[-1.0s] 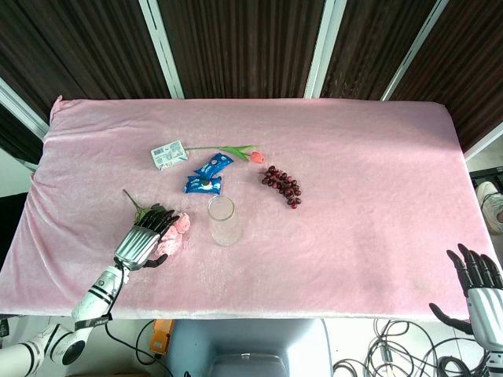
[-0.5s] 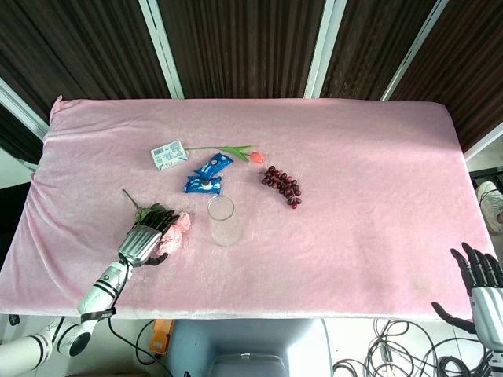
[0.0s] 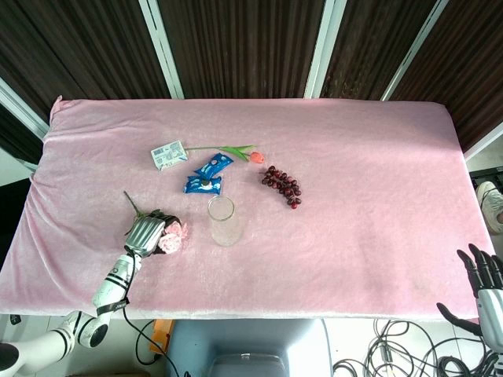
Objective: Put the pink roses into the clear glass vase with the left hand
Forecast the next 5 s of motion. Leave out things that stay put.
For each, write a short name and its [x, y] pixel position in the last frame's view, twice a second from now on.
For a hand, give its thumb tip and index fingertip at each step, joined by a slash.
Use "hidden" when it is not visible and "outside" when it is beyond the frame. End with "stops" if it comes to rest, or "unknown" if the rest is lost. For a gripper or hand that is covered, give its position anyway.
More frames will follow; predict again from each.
pink rose bouquet: [159, 230] [155, 222] [142, 207] [171, 191] [196, 192] [200, 199] [210, 189] [214, 188] [222, 188] [226, 191] [229, 194]
left robot hand: [166, 251]/[181, 225] [160, 240]/[177, 210] [165, 200]/[156, 180] [192, 174]/[186, 150] [219, 174]/[211, 152] [219, 181]/[211, 161] [227, 168]/[218, 152] [229, 167]/[220, 152] [238, 181]/[224, 143] [242, 197]/[230, 146] [227, 213]/[220, 153]
right robot hand: [437, 302]/[457, 250] [434, 304]/[453, 251] [431, 306]/[449, 252] [430, 305]/[446, 251] [434, 307]/[451, 253] [439, 306]/[458, 252] [436, 305]/[455, 251] [442, 306]/[463, 251] [441, 306]/[461, 251] [440, 306]/[459, 252] [437, 307]/[455, 253]

